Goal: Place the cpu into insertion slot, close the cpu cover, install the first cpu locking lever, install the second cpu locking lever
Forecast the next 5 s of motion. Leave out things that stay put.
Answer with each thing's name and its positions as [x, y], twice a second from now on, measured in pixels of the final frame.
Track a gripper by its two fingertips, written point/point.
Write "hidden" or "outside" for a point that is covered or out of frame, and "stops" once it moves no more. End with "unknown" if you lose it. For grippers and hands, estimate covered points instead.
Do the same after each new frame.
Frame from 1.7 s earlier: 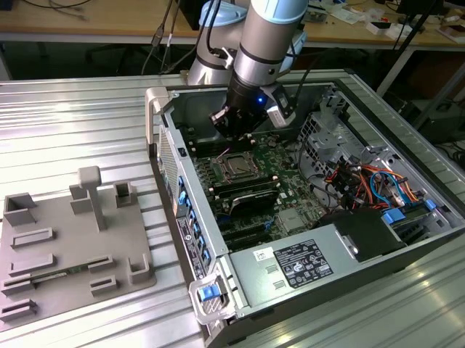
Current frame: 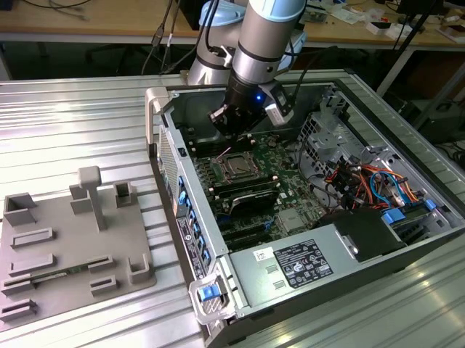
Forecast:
gripper: [230, 143]/[230, 143] [232, 142]/[231, 142] [234, 143]/[234, 143] [236, 143]/[236, 144] [237, 145]/[237, 145] [238, 147]/[238, 147] stops

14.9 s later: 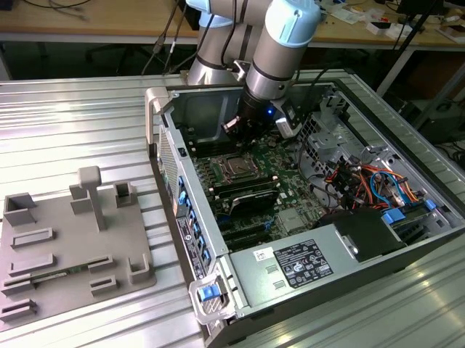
gripper: [240, 149]/[240, 149] [241, 147]/[241, 147] [241, 145]/[241, 145] [238, 146]/[238, 146] [237, 144]/[237, 144] [237, 143]/[237, 143] [236, 142]/[236, 143] [236, 141]/[236, 141] [236, 139]/[236, 139] stops

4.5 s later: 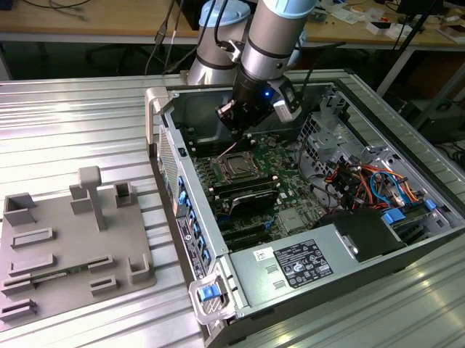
gripper: [236, 138]/[236, 138] [235, 138]/[235, 138] [234, 137]/[234, 137] [235, 138]/[235, 138] [236, 140]/[236, 140] [238, 141]/[238, 141] [239, 142]/[239, 142] [239, 144]/[239, 144] stops

